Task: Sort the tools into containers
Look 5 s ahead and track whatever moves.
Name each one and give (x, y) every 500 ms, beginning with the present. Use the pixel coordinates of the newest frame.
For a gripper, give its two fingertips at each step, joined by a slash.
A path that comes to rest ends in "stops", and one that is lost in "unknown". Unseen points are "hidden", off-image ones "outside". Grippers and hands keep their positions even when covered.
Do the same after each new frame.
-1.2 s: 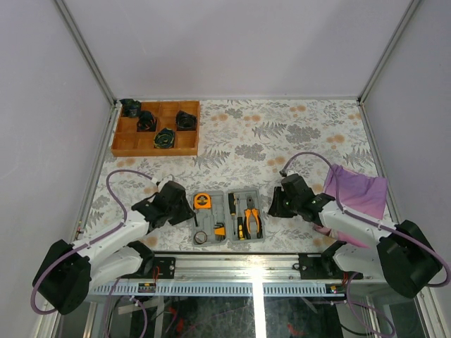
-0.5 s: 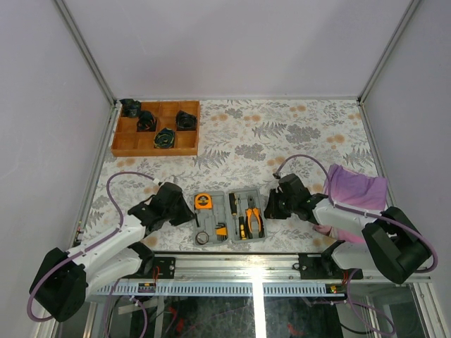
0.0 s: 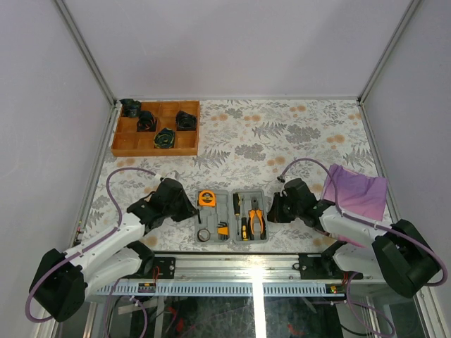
grey tool case: (231, 216) (232, 217) (234, 217) (232, 217) (231, 217) (236, 214) (239, 214) (243, 215) (247, 217) (245, 222) (237, 223)
robot's left gripper: (198, 212)/(198, 212) (199, 212)/(199, 212) (200, 212)/(201, 212) (199, 213)/(200, 213) (197, 216)/(198, 216) (205, 211)/(206, 211) (215, 205)/(216, 205) (227, 205)/(228, 205) (252, 205)/(252, 205) (268, 217)/(269, 217) (257, 229)/(263, 229)
robot's right gripper: (266, 218)/(266, 218) (267, 219)/(267, 219) (270, 214)/(271, 214) (266, 217)/(266, 217) (262, 220)/(262, 220) (258, 216)/(258, 216) (257, 217)/(257, 217) (257, 216)/(257, 216) (255, 215)/(255, 215) (257, 220)/(257, 220) (258, 220)/(258, 220)

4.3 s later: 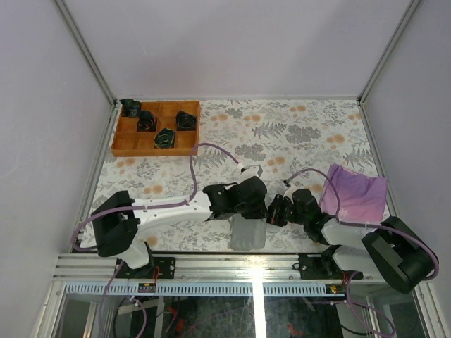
grey tool case: (248, 222) (240, 222) (232, 223) (229, 223) (229, 223) (235, 223) (237, 223) stops
robot's left gripper: (267, 213)/(268, 213) (264, 223)/(267, 222) (256, 227)/(266, 227) (239, 197)/(252, 197) (208, 219)/(226, 219) (220, 220)/(231, 219) (221, 220)/(232, 219) (222, 220)/(232, 219) (223, 221)/(233, 220) (223, 220)/(233, 219) (214, 212)/(226, 209)
robot's right gripper: (255, 217)/(255, 217) (258, 220)/(258, 220) (263, 217)/(263, 217) (272, 208)/(273, 208) (264, 212)/(268, 212) (248, 221)/(256, 221) (249, 222)/(259, 223) (246, 221)/(256, 223) (245, 222)/(255, 225) (246, 220)/(256, 223) (253, 208)/(266, 209)

